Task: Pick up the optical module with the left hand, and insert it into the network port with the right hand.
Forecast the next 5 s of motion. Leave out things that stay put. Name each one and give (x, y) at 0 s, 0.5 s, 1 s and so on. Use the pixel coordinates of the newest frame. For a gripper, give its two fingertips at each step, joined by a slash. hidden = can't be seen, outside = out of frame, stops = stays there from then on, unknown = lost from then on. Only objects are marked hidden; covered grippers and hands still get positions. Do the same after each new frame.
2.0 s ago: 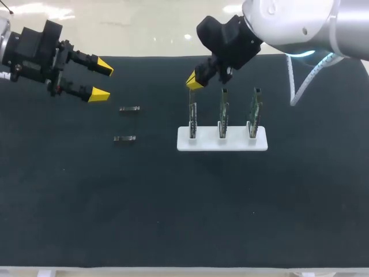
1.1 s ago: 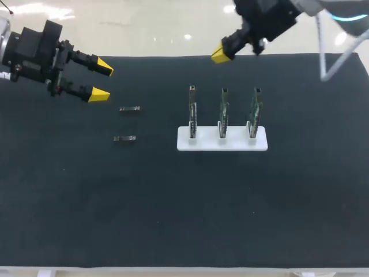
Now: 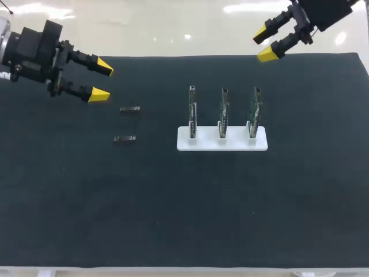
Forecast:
robot's left gripper: (111, 68)/(107, 97) (111, 68)/(107, 97) (110, 77)/(107, 106) (111, 86)/(108, 112) (107, 100)/(107, 124) (113, 111)/(110, 134) (115, 119)/(111, 142) (119, 123)/(116, 147) (118, 125)/(115, 148) (118, 126)/(115, 150) (116, 129)/(114, 147)

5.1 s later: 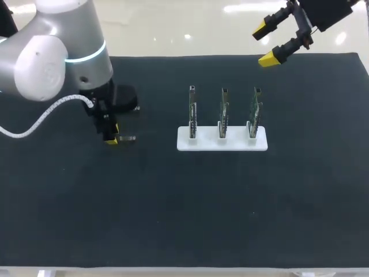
small metal optical module: (125, 138) (125, 138) (128, 128) (125, 100) (109, 79) (93, 57) (95, 53) (113, 56) (137, 59) (162, 62) (164, 63)
robot's left gripper: (116, 131)/(114, 146) (116, 135)/(115, 145) (120, 127)/(118, 137) (120, 94)/(116, 105) (104, 58)/(99, 71) (90, 51)/(86, 65) (90, 51)/(86, 65) (123, 56)/(119, 69) (150, 62)/(147, 74) (162, 65)/(158, 76) (166, 65)/(162, 76)

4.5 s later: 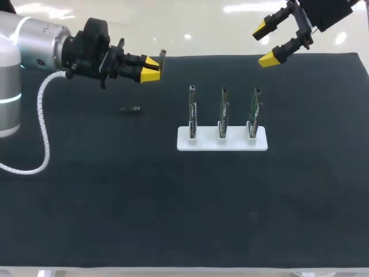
robot's right gripper: (260, 64)/(254, 39) (260, 64)/(254, 39) (256, 65)/(250, 41) (207, 52)/(205, 30) (173, 60)/(177, 35) (170, 69)/(175, 43) (165, 65)/(168, 50) (163, 62)/(165, 50) (160, 62)/(162, 52) (162, 62)/(164, 54) (163, 60)/(164, 56)

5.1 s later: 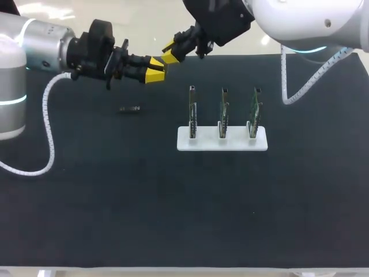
small metal optical module: (167, 63) (167, 63) (167, 63) (167, 63) (172, 62) (190, 62) (207, 66) (218, 73) (223, 77) (225, 79) (225, 79)
robot's left gripper: (166, 65)/(162, 76) (168, 58)/(160, 84) (155, 68)/(148, 94) (127, 68)/(118, 95) (115, 60)/(105, 88) stops
robot's right gripper: (163, 60)/(164, 56) (164, 61)/(165, 56) (164, 61)/(165, 57) (165, 60)/(166, 56) (166, 59)/(167, 55) (187, 57)/(187, 53) (206, 63)/(206, 59) (216, 71)/(216, 68) (221, 75)/(220, 71) stops

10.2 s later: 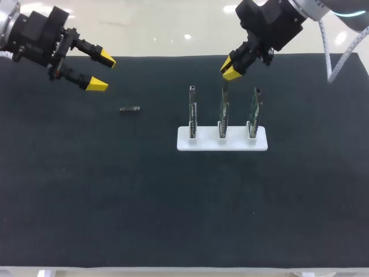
small metal optical module: (225, 80) (225, 81) (224, 96) stops
robot's right gripper: (225, 78)/(224, 74) (224, 79)/(222, 75) (224, 80)/(222, 72) (224, 74)/(222, 63) (221, 77)/(220, 77) (222, 82)/(222, 82) (223, 86)/(223, 86) (223, 88)/(223, 88) (224, 89)/(224, 89) (233, 72)/(233, 72) (268, 52)/(268, 52)

